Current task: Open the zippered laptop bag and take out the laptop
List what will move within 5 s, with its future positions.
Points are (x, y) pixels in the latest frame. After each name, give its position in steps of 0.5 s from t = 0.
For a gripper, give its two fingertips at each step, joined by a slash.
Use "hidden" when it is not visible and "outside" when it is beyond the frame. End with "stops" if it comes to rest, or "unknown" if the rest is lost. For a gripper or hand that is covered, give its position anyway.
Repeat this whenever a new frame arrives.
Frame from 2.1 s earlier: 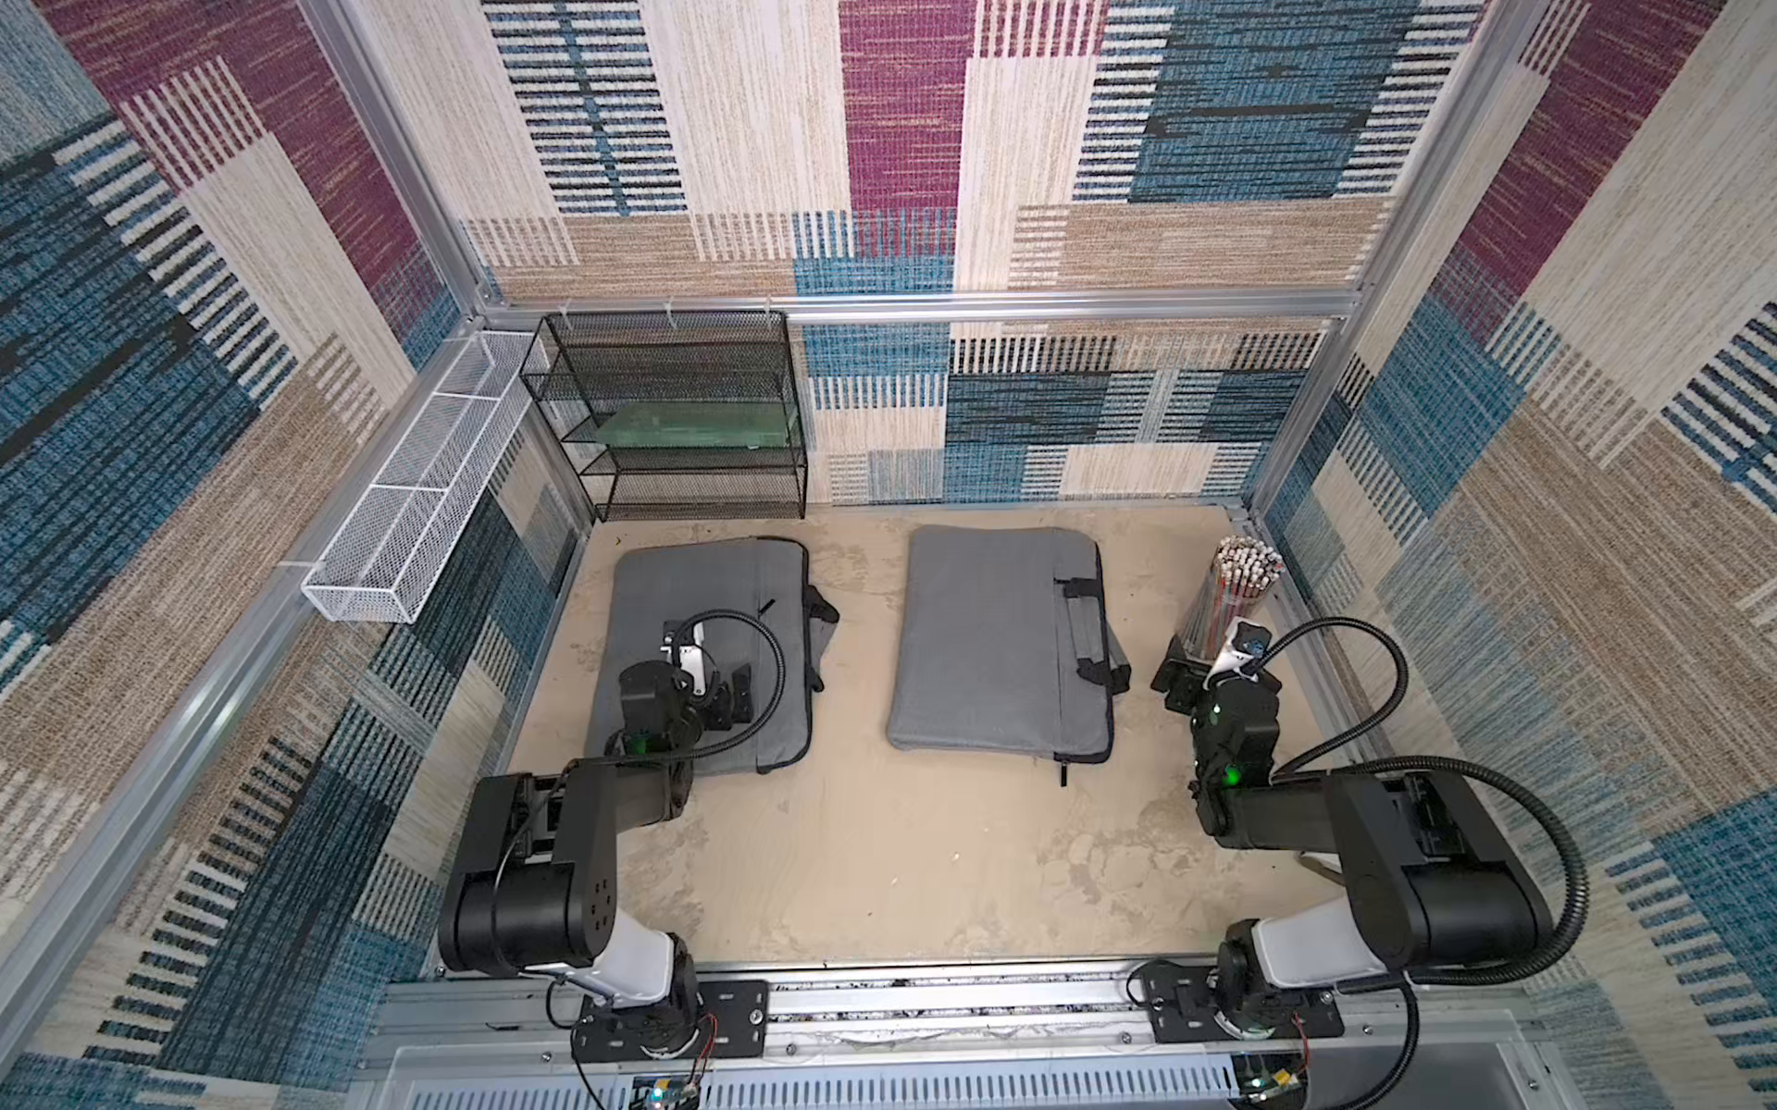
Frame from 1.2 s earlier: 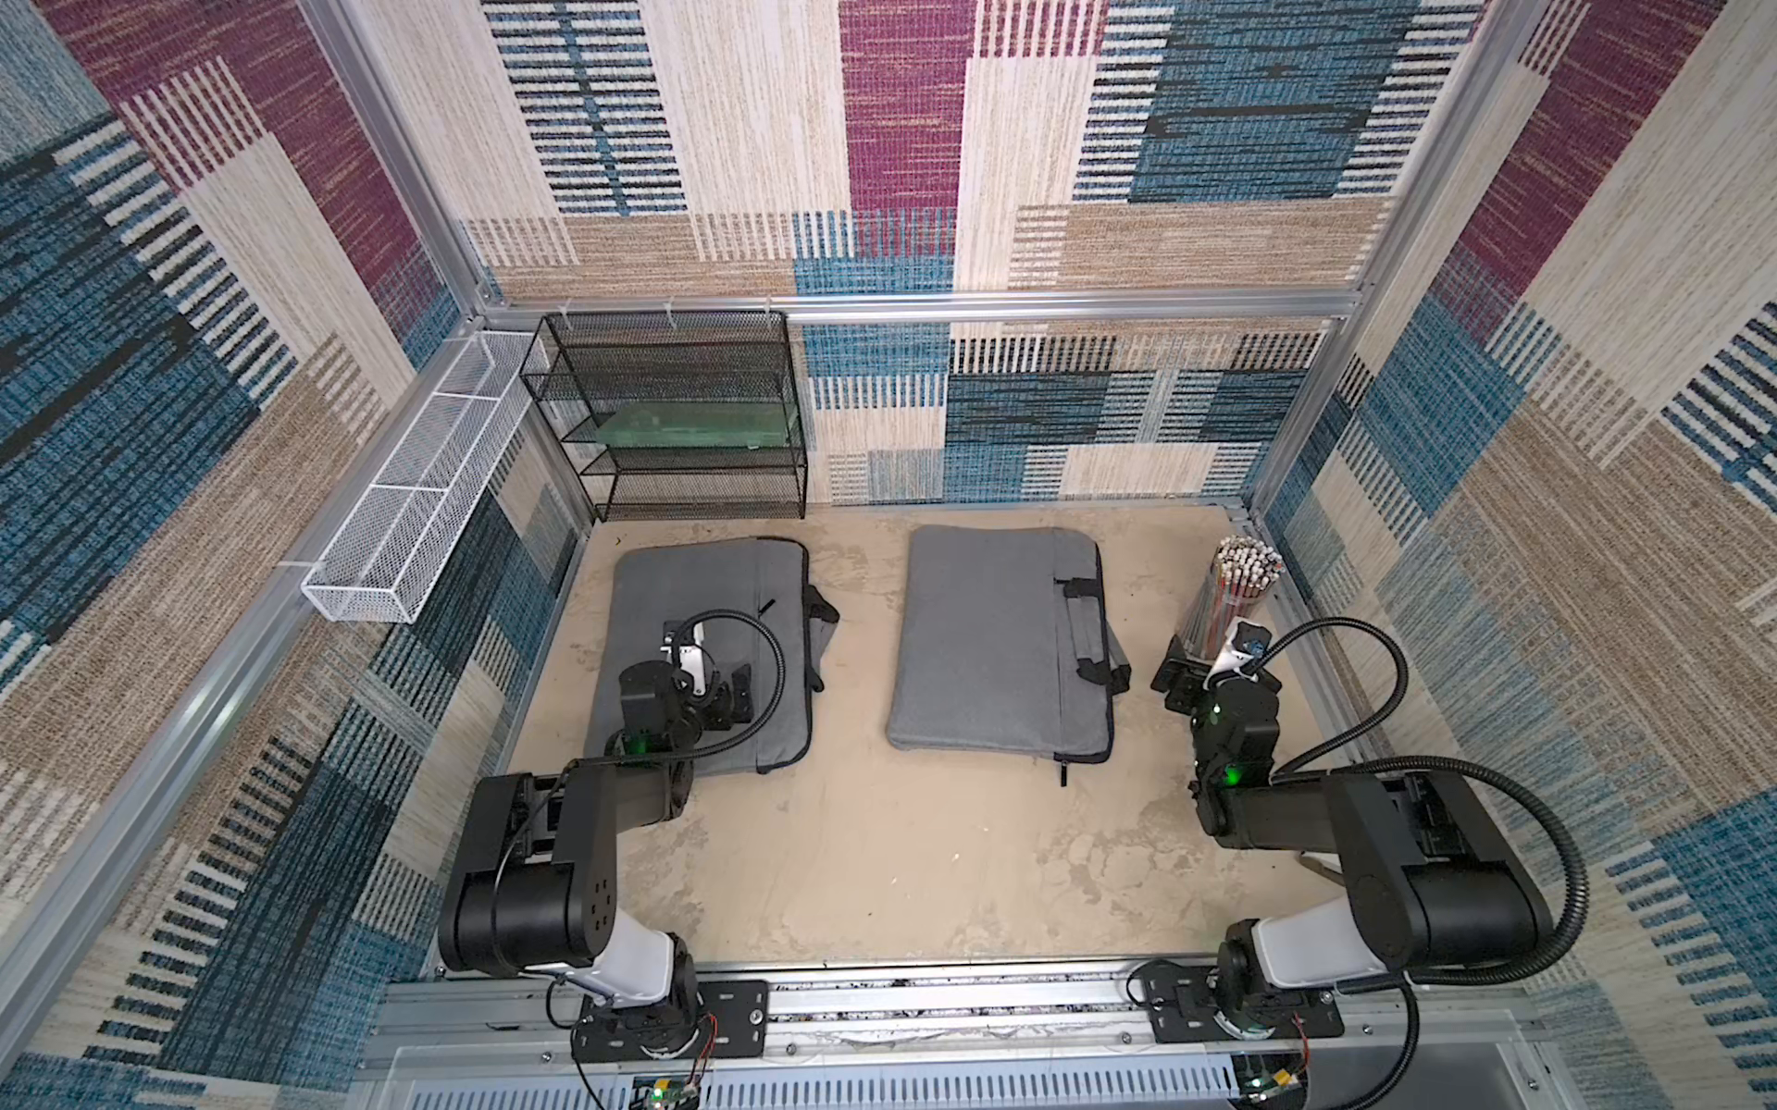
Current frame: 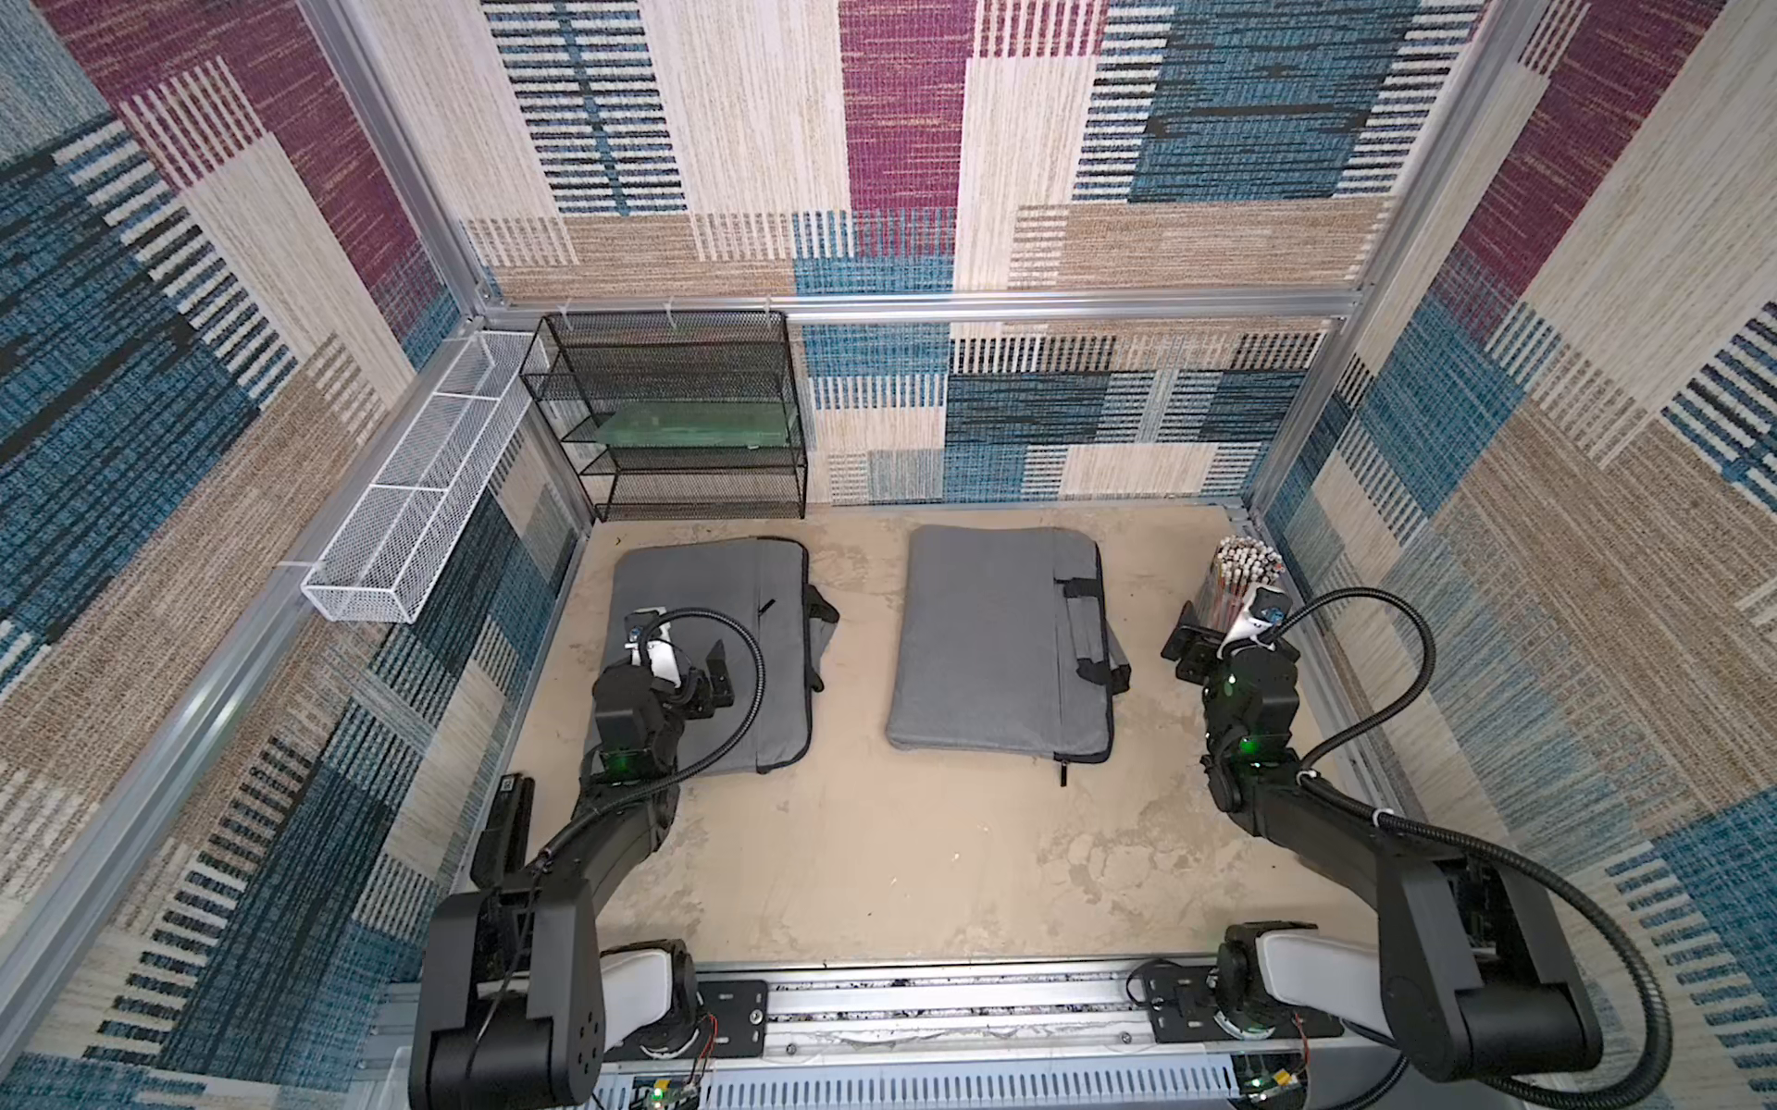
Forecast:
gray zippered laptop bag: (705, 652) (705, 652) (705, 652) (706, 652) (718, 649) (747, 649) stops
robot's left gripper: (649, 652)/(720, 646) (727, 651)/(792, 641) (785, 678)/(849, 688) (789, 692)/(810, 697) (815, 671)/(817, 671) (840, 651)/(843, 651) (844, 647)/(846, 648) (844, 650)/(846, 650) (844, 653)/(845, 653) (844, 653)/(846, 653) (812, 654)/(836, 651)
robot's right gripper: (1187, 606)/(1258, 625) (1177, 595)/(1245, 624) (1117, 601)/(1184, 624) (1098, 611)/(1164, 632) (1030, 622)/(1093, 635) (919, 710)/(956, 696) (851, 765)/(880, 740) (828, 765)/(853, 743) (834, 751)/(849, 739) (826, 750)/(836, 741) (842, 760)/(844, 758)

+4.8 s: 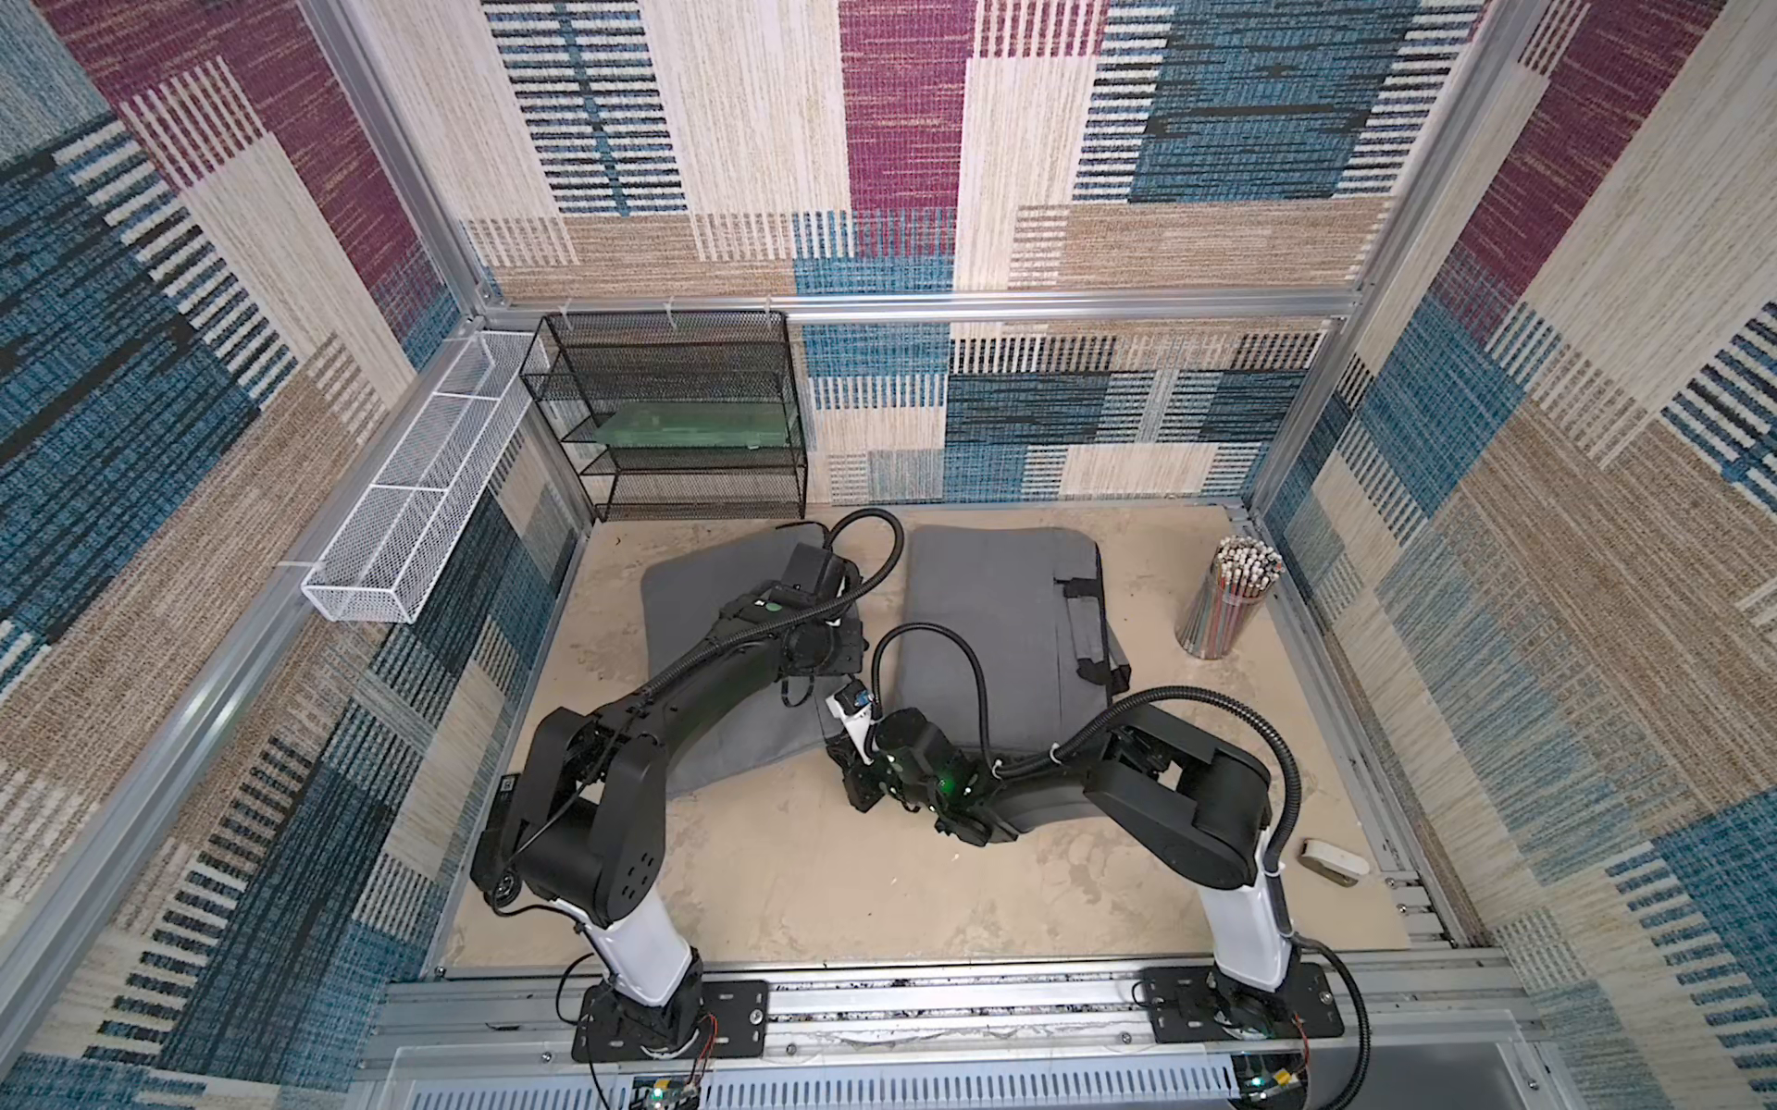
gray zippered laptop bag: (750, 649) (750, 654) (747, 655) (745, 657) (744, 658) (744, 658) (735, 658) (730, 656) (729, 653) (721, 655) (709, 660)
robot's left gripper: (841, 653)/(845, 653) (762, 686)/(807, 671) (701, 804)/(740, 765) (714, 799)/(742, 755) (721, 777)/(738, 750) (719, 764)/(721, 762) (705, 768)/(707, 765) (698, 769)/(699, 766) (700, 760)/(702, 758) (685, 782)/(717, 740) (721, 795)/(751, 741)

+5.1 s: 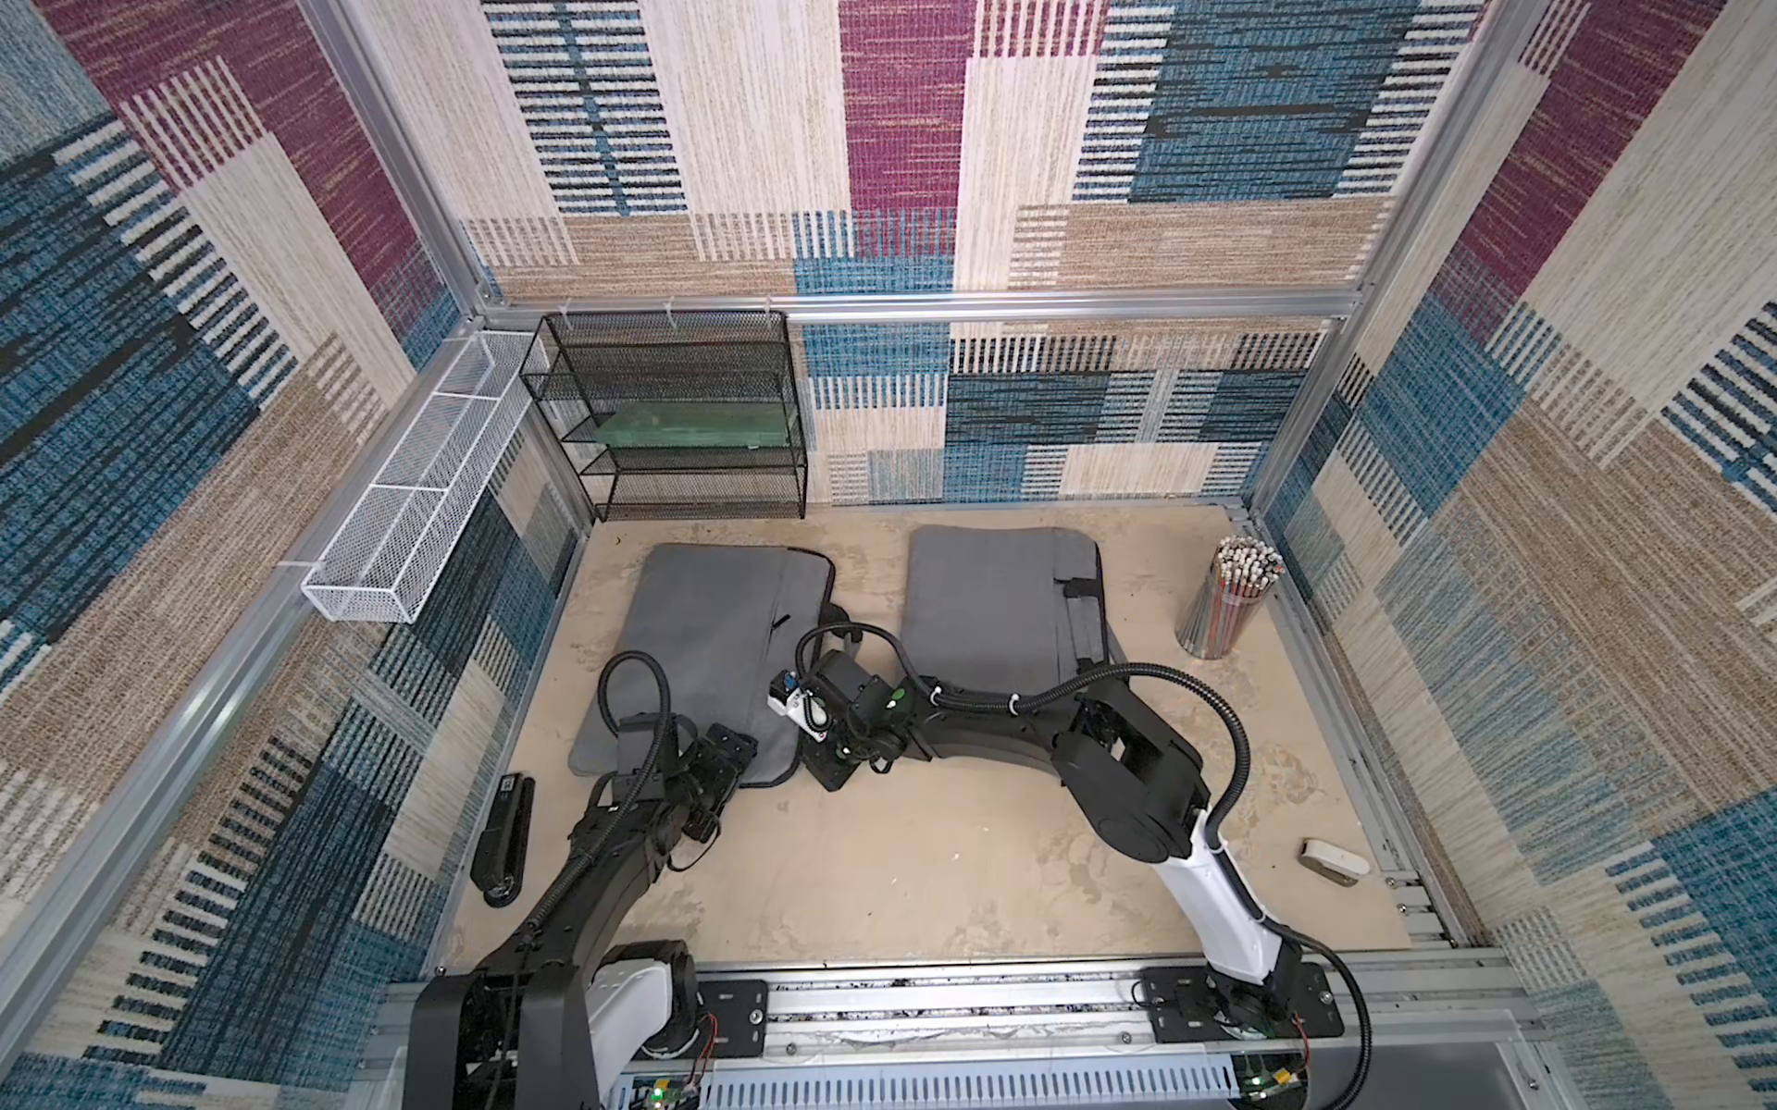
gray zippered laptop bag: (708, 660) (708, 660) (711, 657) (715, 656) (718, 655) (720, 655) (728, 653) (740, 652) (749, 654) (754, 661) (737, 665)
robot's left gripper: (724, 797)/(754, 743) (749, 780)/(771, 743) (764, 765)/(767, 760) (768, 761)/(770, 758) (768, 764)/(769, 761) (768, 762)/(770, 759) (770, 764)/(772, 761) (765, 766)/(766, 764) (760, 775)/(761, 772) (734, 785)/(737, 782) (693, 767)/(695, 764)
robot's right gripper: (806, 765)/(808, 762) (797, 775)/(799, 773) (796, 775)/(798, 772) (810, 761)/(813, 759) (824, 745)/(826, 743) (837, 727)/(839, 726) (851, 718)/(854, 717) (863, 717)/(866, 715) (877, 703)/(879, 702) (905, 682)/(908, 681) (891, 689)/(894, 688)

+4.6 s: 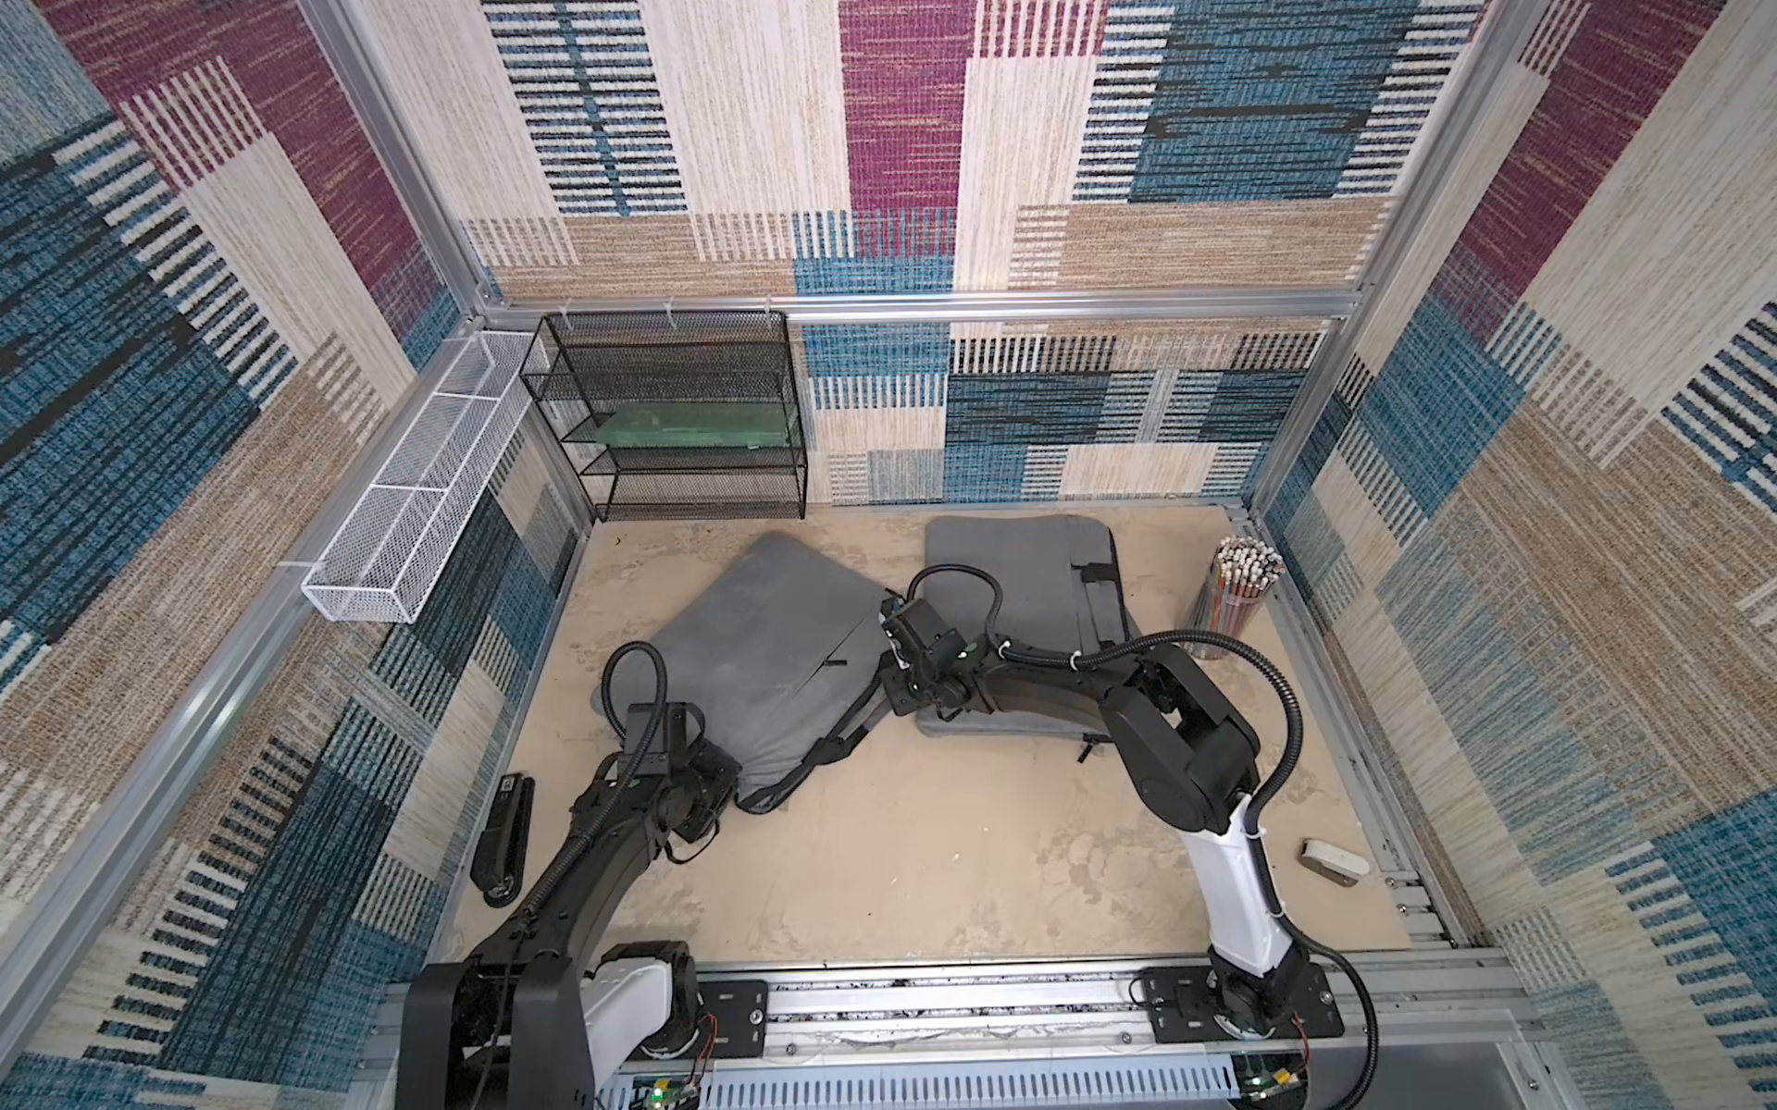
gray zippered laptop bag: (755, 663) (731, 666) (711, 669) (709, 669) (708, 669) (708, 669) (708, 669) (711, 668) (720, 664) stops
robot's left gripper: (727, 783)/(729, 780) (676, 762)/(678, 759) (616, 779)/(632, 752) (620, 795)/(658, 729) (676, 812)/(710, 745) (716, 812)/(754, 749) (739, 799)/(769, 751) (747, 783)/(762, 758) (746, 776)/(750, 770) (715, 787)/(717, 784) (685, 788)/(687, 785)
robot's right gripper: (905, 682)/(908, 681) (882, 692)/(884, 691) (867, 701)/(870, 700) (858, 708)/(861, 707) (856, 711)/(858, 709) (853, 711)/(856, 709) (845, 720)/(847, 719) (856, 726)/(859, 725) (874, 721)/(876, 720) (886, 713)/(889, 712) (889, 710)/(892, 709)

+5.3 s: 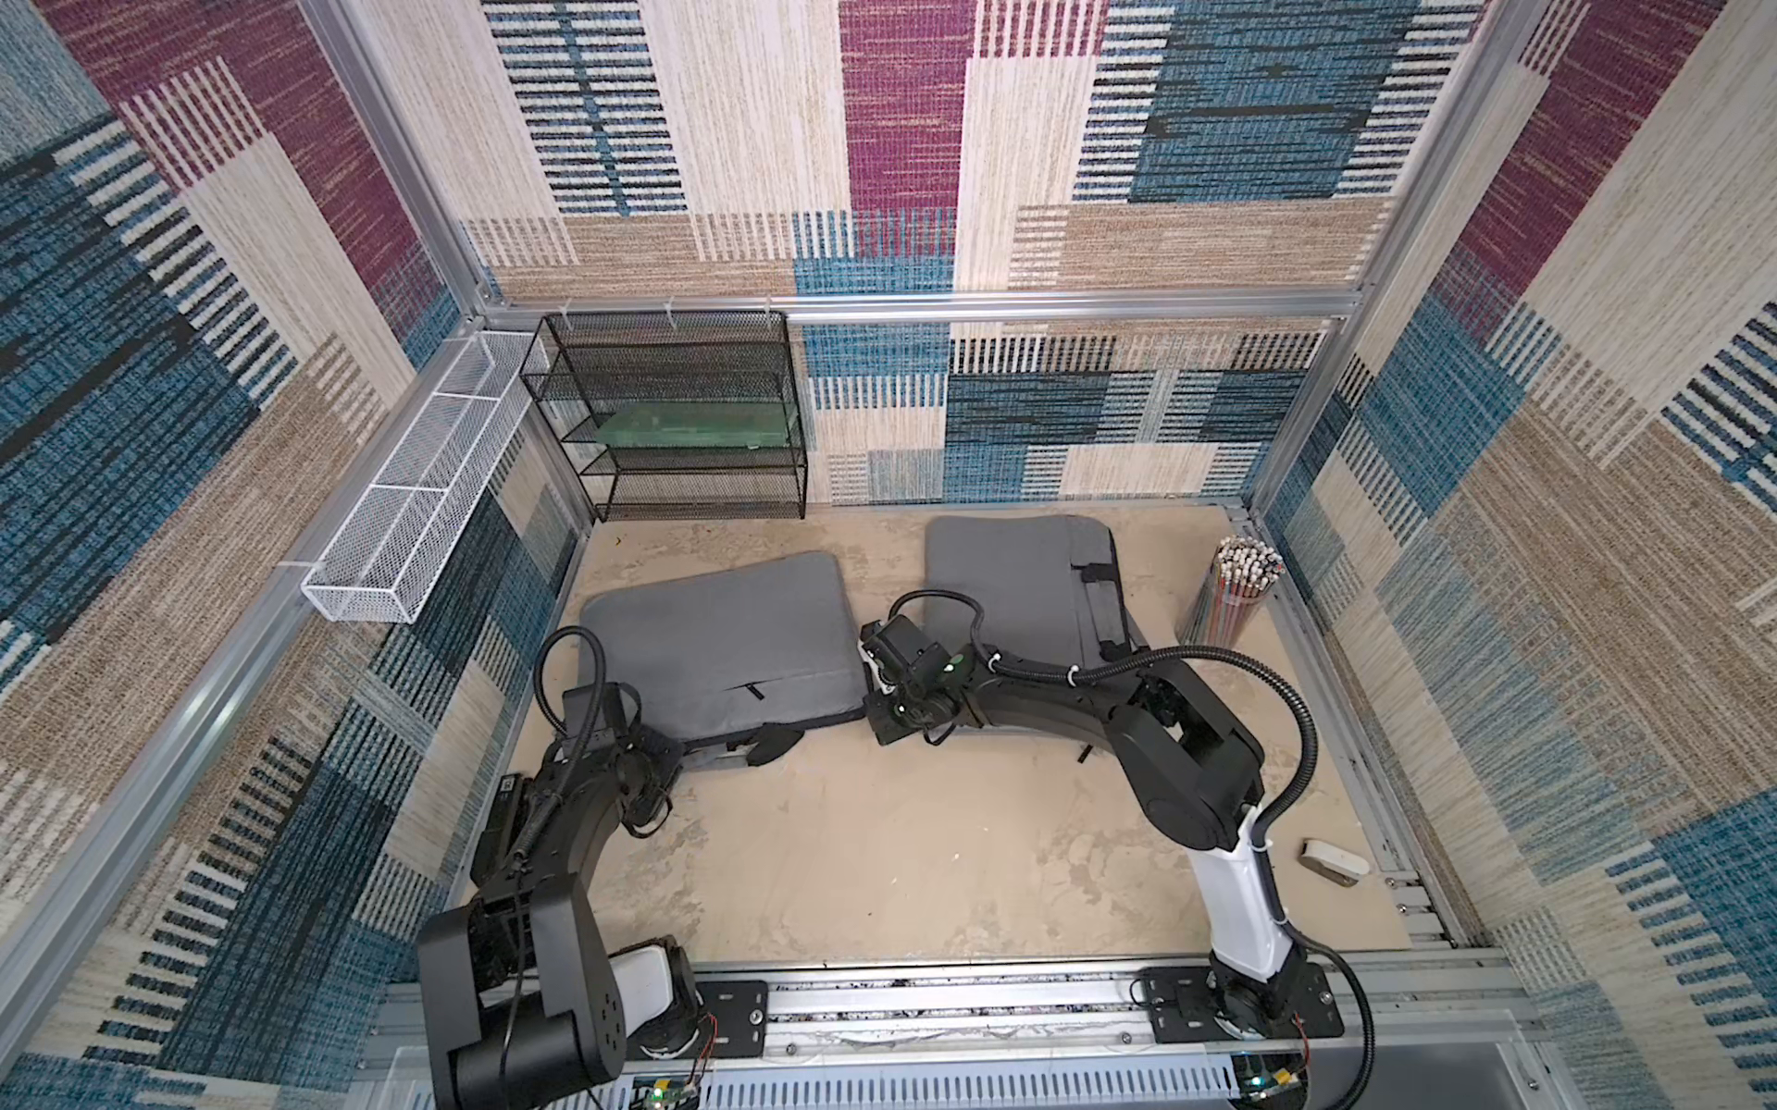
robot's left gripper: (669, 772)/(671, 768) (667, 768)/(689, 729) (687, 762)/(723, 724) (746, 755)/(792, 732) (758, 760)/(764, 757) (760, 750)/(762, 749) (757, 752)/(760, 751) (763, 748)/(766, 747) (773, 737)/(811, 721) (788, 721)/(834, 712) (817, 718)/(858, 720)
robot's right gripper: (882, 716)/(885, 715) (868, 732)/(871, 731) (866, 733)/(869, 732) (861, 735)/(864, 734) (862, 736)/(865, 735) (870, 723)/(873, 722) (872, 705)/(874, 704) (876, 686)/(878, 685) (897, 625)/(899, 624) (892, 590)/(927, 583) (928, 604)/(989, 602)

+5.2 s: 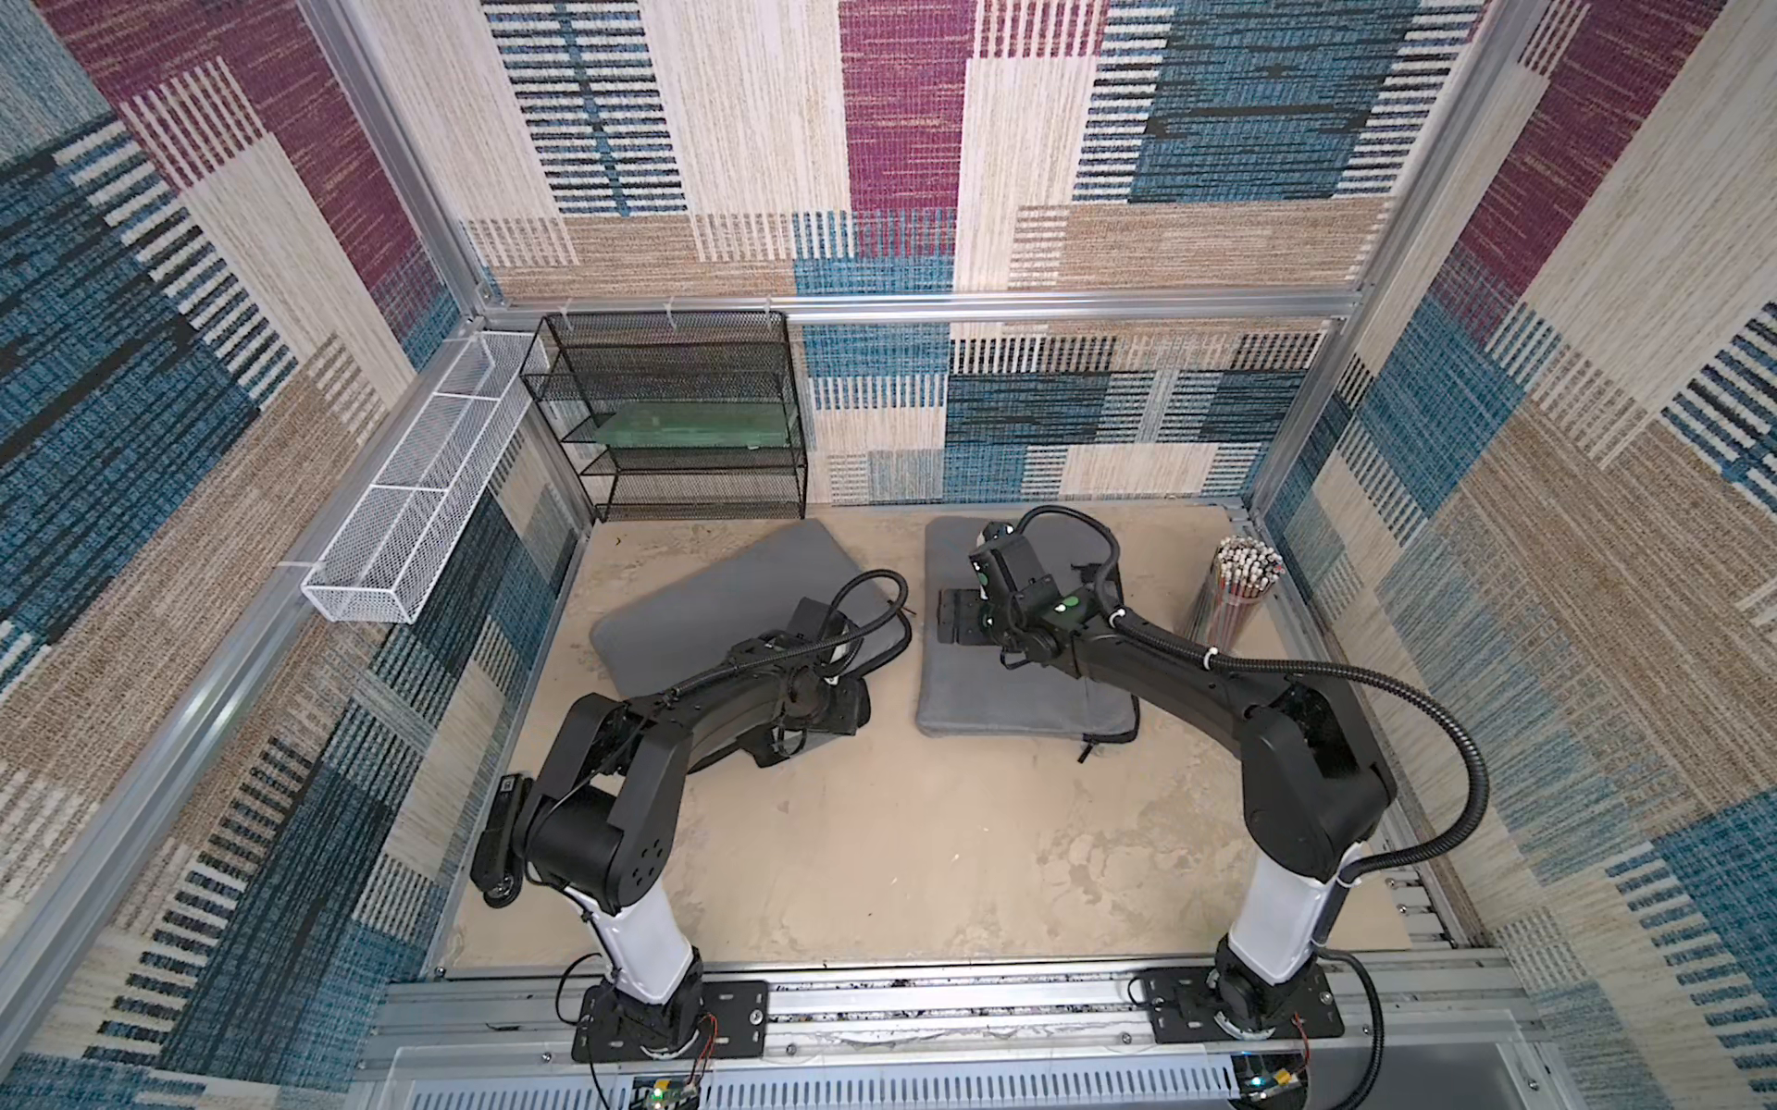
robot's left gripper: (820, 716)/(855, 719) (833, 707)/(834, 707) (843, 662)/(845, 662) (849, 648)/(851, 648) (850, 659)/(852, 659) (848, 676)/(853, 676) (754, 690)/(826, 690) (708, 667)/(771, 667) (750, 653)/(753, 653) stops
robot's right gripper: (939, 612)/(1000, 612) (939, 612)/(1000, 616) (904, 629)/(953, 637) (868, 660)/(901, 671) (852, 635)/(880, 654) (841, 611)/(855, 622) (830, 598)/(843, 608) (824, 594)/(837, 605) (833, 591)/(849, 602) (894, 615)/(917, 630) (873, 660)/(893, 673)

